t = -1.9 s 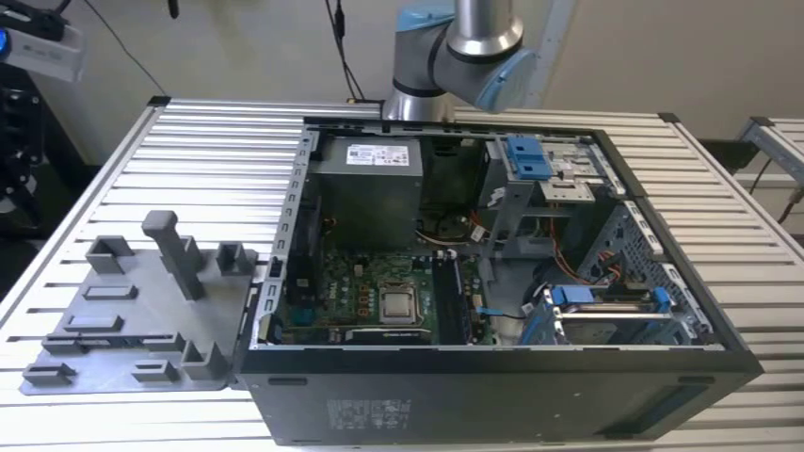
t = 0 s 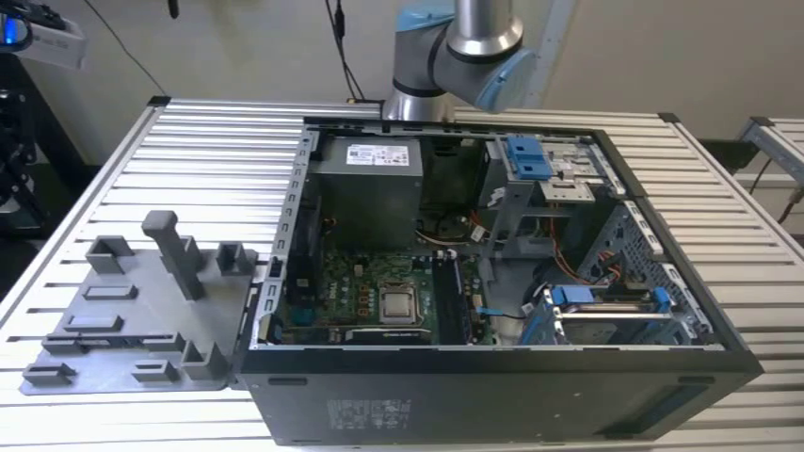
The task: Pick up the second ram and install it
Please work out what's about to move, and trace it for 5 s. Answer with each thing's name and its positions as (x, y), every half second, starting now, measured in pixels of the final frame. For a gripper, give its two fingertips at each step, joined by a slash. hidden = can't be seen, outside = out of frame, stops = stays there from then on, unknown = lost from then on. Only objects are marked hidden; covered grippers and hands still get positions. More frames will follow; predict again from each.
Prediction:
gripper: (33, 228)/(33, 228) (33, 228)/(33, 228) (37, 223)/(30, 234) (41, 214)/(24, 242) (42, 211)/(22, 244) (42, 212)/(22, 244) (45, 210)/(26, 243) (44, 212)/(24, 245) (47, 216)/(27, 249) (50, 220)/(31, 253) (54, 224)/(35, 257)

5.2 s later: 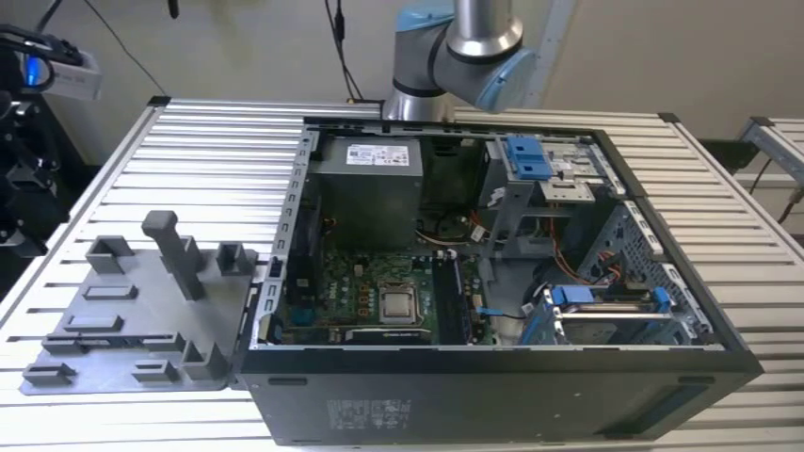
gripper: (55, 226)/(37, 258) (58, 229)/(40, 262) (62, 234)/(45, 266) (66, 238)/(48, 270) (69, 242)/(52, 274) (72, 245)/(55, 277) (74, 248)/(57, 280) (76, 251)/(60, 283) (78, 253)/(63, 285) (81, 256)/(65, 288) (83, 259)/(68, 291)

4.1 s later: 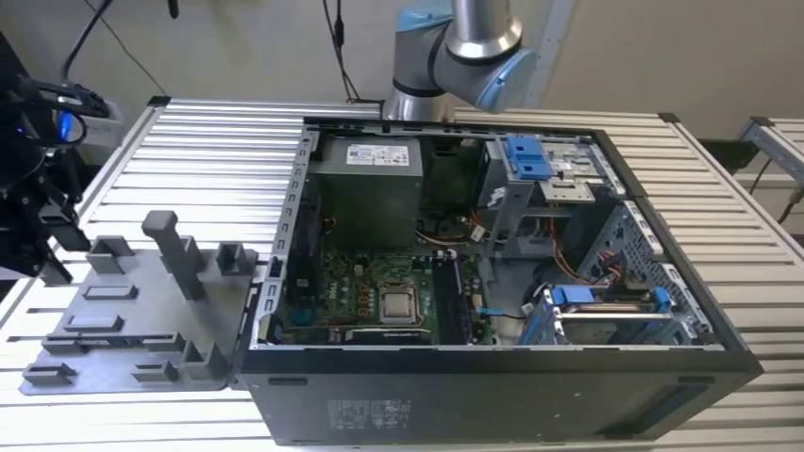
gripper: (79, 254)/(63, 286) (81, 257)/(66, 289) (84, 260)/(69, 292) (86, 264)/(72, 295) (89, 267)/(74, 299) (91, 271)/(77, 302) (94, 274)/(80, 306) (96, 278)/(83, 309) (99, 281)/(86, 312) (101, 285)/(89, 316) (104, 288)/(92, 319)

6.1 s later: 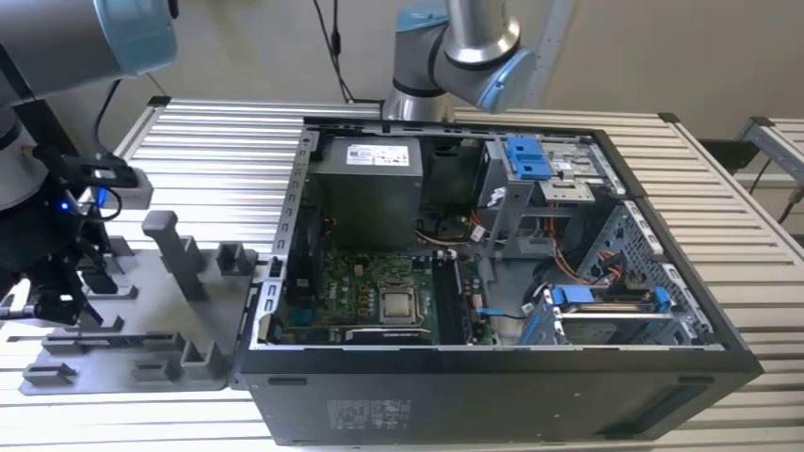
gripper: (108, 296)/(95, 327) (109, 301)/(97, 332) (110, 306)/(97, 338) (111, 312)/(99, 343) (113, 316)/(101, 348) (114, 322)/(102, 354) (115, 326)/(105, 357) stops

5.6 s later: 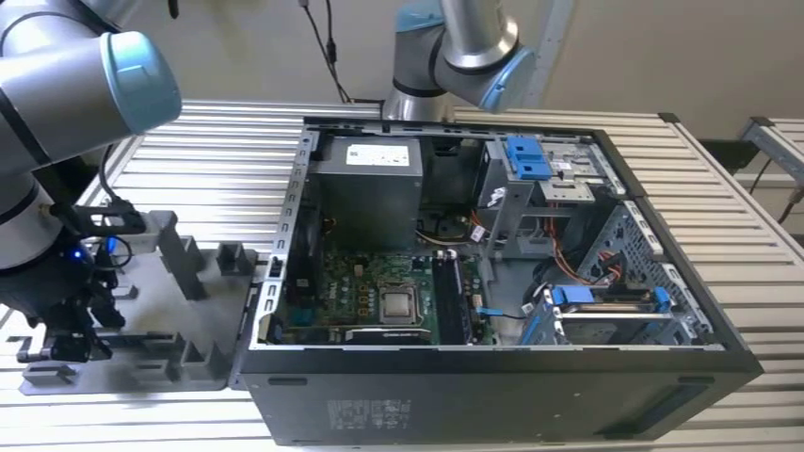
gripper: (116, 329)/(106, 360) (116, 329)/(106, 360) (115, 335)/(108, 354) (113, 341)/(110, 350) (112, 343)/(111, 347) (112, 343)/(111, 347) (111, 343)/(110, 347) (111, 343)/(110, 347) (110, 341)/(109, 345) (106, 338)/(105, 341) (104, 335)/(102, 338)

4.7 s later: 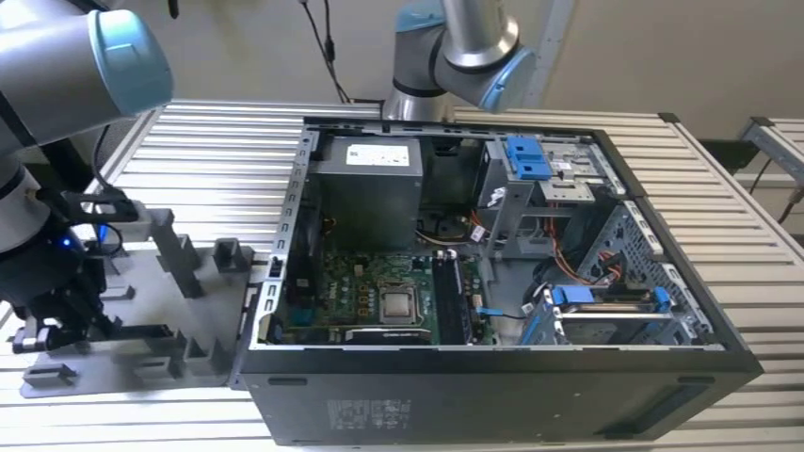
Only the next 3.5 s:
dark RAM stick: (108, 333) (107, 331) (105, 329) (104, 328) (103, 326) (101, 324) stops
gripper: (105, 336)/(104, 340) (103, 334)/(102, 338) (102, 332)/(100, 336) (101, 332)/(99, 335) (99, 330)/(98, 334) (97, 328)/(96, 332) (94, 325)/(93, 329) (92, 322)/(90, 326)

